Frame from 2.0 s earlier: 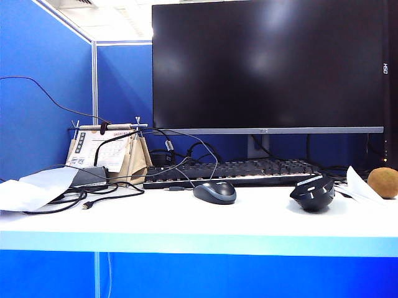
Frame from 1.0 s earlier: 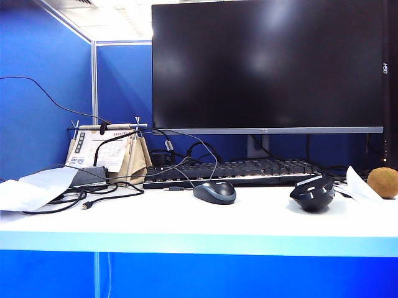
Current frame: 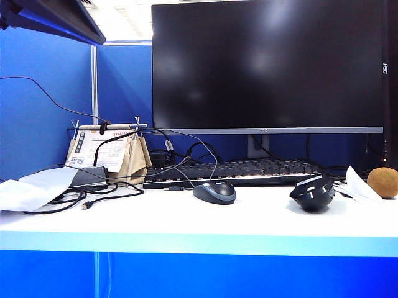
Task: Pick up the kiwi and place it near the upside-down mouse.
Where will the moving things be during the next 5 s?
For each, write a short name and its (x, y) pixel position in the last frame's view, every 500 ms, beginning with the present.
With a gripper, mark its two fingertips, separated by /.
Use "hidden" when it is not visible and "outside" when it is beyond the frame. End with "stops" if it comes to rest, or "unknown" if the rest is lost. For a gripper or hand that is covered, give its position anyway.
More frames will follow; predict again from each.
brown kiwi: (384, 183) (384, 183) (384, 183) (384, 183) (384, 183) (384, 183) (387, 183) (393, 163) (391, 78) (360, 98) (371, 166)
folded white paper: (363, 189) (363, 189) (363, 189) (363, 189) (363, 189) (363, 189) (369, 191) (373, 190) stops
robot's left gripper: (110, 42)/(110, 42) (107, 51)/(107, 51) (106, 53)/(106, 53) (110, 47)/(110, 47) (110, 44)/(110, 44) (103, 51)/(103, 51) (107, 47)/(107, 47) (107, 47)/(107, 47) (114, 40)/(114, 40) (117, 36)/(117, 36) (114, 38)/(114, 38)
robot's right gripper: outside outside outside outside outside (363, 147)/outside (369, 168)/outside (379, 187)/outside (368, 77)/(394, 78) (353, 64)/(381, 69) (331, 164)/(363, 169)

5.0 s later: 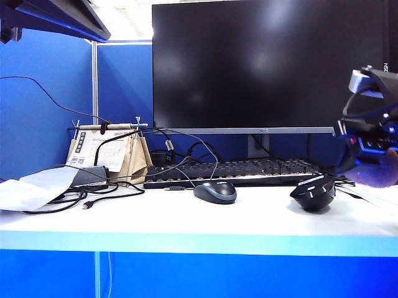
brown kiwi: (372, 169) (358, 192) (344, 207) (341, 207) (338, 207) stops
robot's left gripper: (114, 38)/(114, 38) (116, 31)/(116, 31) (117, 30)/(117, 30) (118, 27)/(118, 27) (118, 26)/(118, 26) (116, 32)/(116, 32) (111, 30)/(111, 30) outside outside outside outside
robot's right gripper: (332, 168)/(365, 173) (321, 202)/(352, 206) (307, 213)/(337, 218) (300, 214)/(344, 220) (291, 201)/(336, 208) (283, 147)/(325, 155) (326, 71)/(351, 74) outside outside outside outside

